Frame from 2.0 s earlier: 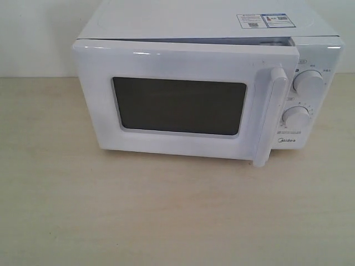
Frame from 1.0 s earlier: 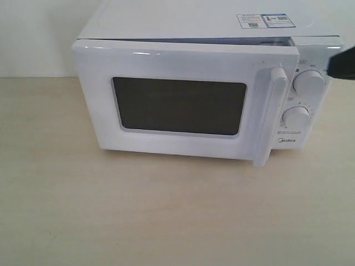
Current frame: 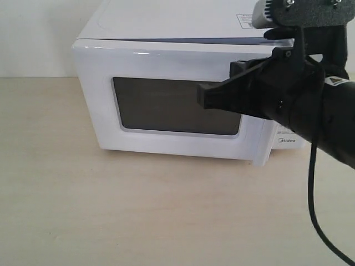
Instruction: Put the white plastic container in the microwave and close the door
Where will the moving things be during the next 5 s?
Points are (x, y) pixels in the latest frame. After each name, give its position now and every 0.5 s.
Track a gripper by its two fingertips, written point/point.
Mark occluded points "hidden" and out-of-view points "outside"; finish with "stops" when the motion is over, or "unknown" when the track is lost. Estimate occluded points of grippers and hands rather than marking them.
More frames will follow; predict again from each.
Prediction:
robot's right gripper: (234, 67)/(235, 67) (253, 70)/(253, 70) (252, 59)/(252, 59) (247, 51)/(248, 51) (237, 48)/(237, 48) (244, 42)/(244, 42) (310, 2)/(310, 2) outside outside outside outside

